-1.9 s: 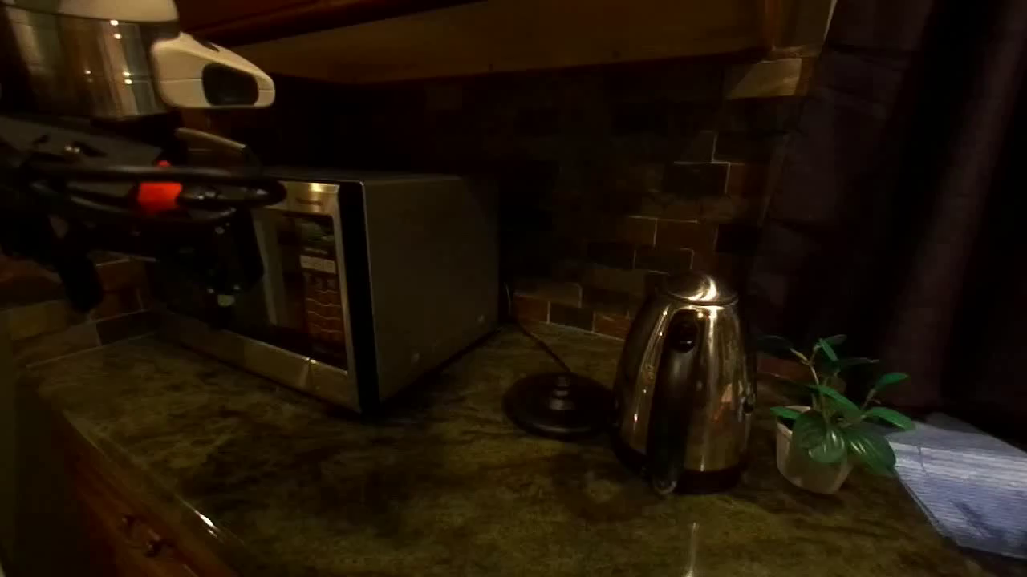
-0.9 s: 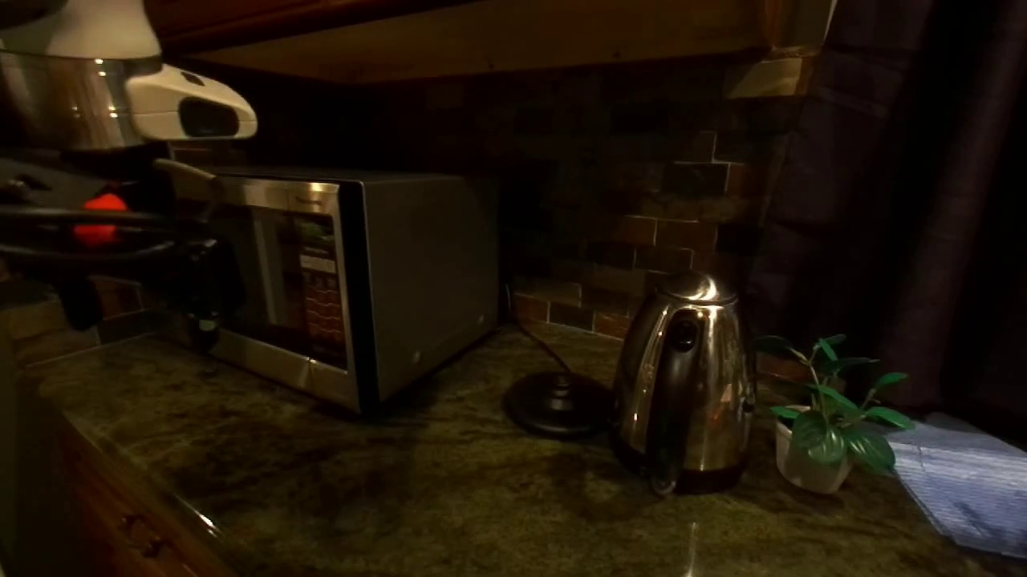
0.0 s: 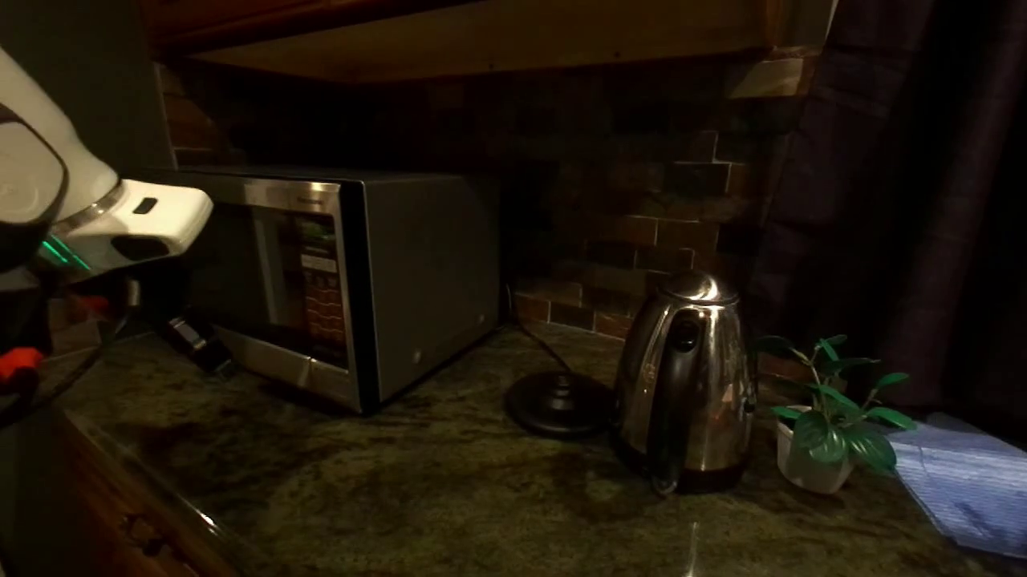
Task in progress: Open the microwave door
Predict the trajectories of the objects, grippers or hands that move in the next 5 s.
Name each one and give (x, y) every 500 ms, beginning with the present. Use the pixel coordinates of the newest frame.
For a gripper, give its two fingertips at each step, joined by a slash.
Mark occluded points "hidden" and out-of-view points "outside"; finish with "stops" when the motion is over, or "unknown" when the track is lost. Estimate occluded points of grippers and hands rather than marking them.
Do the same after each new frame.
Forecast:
gripper: (234, 377)/(224, 368) (256, 376)/(255, 376) (291, 404)/(290, 403) (308, 396)/(308, 396) (329, 393)/(329, 393) (330, 405)/(329, 405) (329, 402)/(329, 402) (330, 396)/(329, 396) (336, 390)/(336, 390) (348, 386)/(347, 386) (356, 383)/(356, 383)

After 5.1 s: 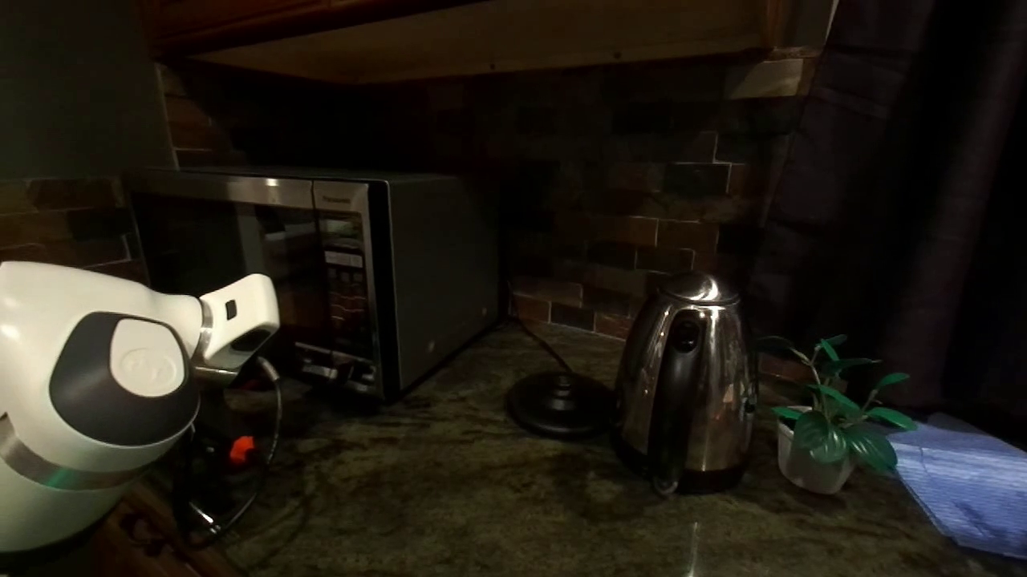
gripper: (358, 382)/(358, 382) (366, 381)/(366, 381) (368, 380)/(367, 380) (361, 400)/(361, 400) (279, 426)/(279, 426) (167, 376)/(166, 376) (116, 292)/(115, 292) (125, 249)/(125, 249) (155, 143)/(154, 143) (236, 133)/(235, 133) (280, 144)/(280, 144)

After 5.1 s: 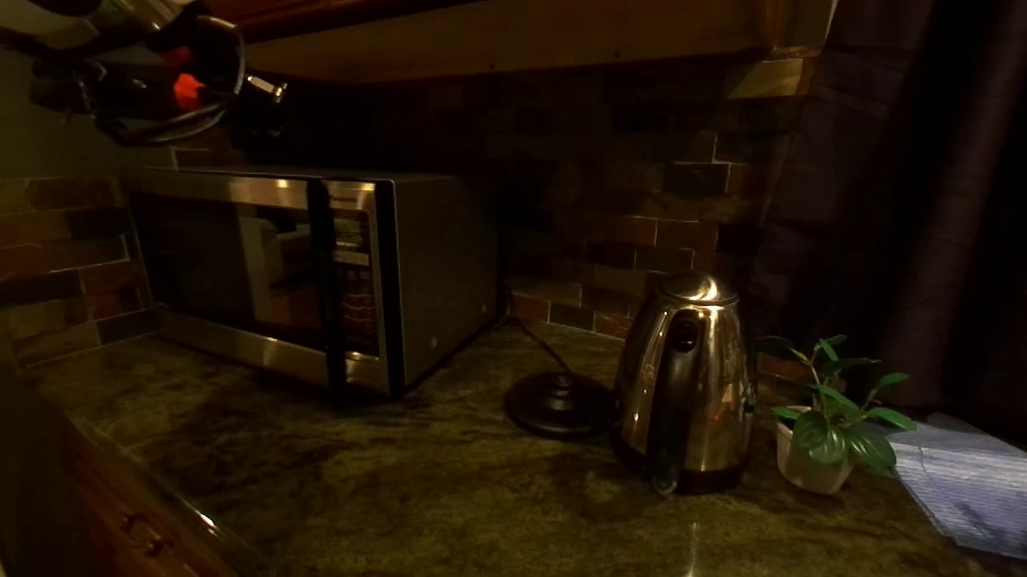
microwave door: (231, 269) (231, 269) (230, 270) (218, 276) (207, 281) (197, 286) (170, 299) (107, 312) (70, 311) (67, 301) (64, 293)
gripper: (287, 148)/(286, 148) (310, 167)/(310, 167) (317, 176)/(317, 176) (279, 176)/(278, 176) (235, 173)/(235, 173) (243, 174)/(242, 174) (234, 204)/(234, 204) (157, 227)/(157, 227) (148, 234)/(147, 234) (135, 229)/(114, 233) (91, 148)/outside

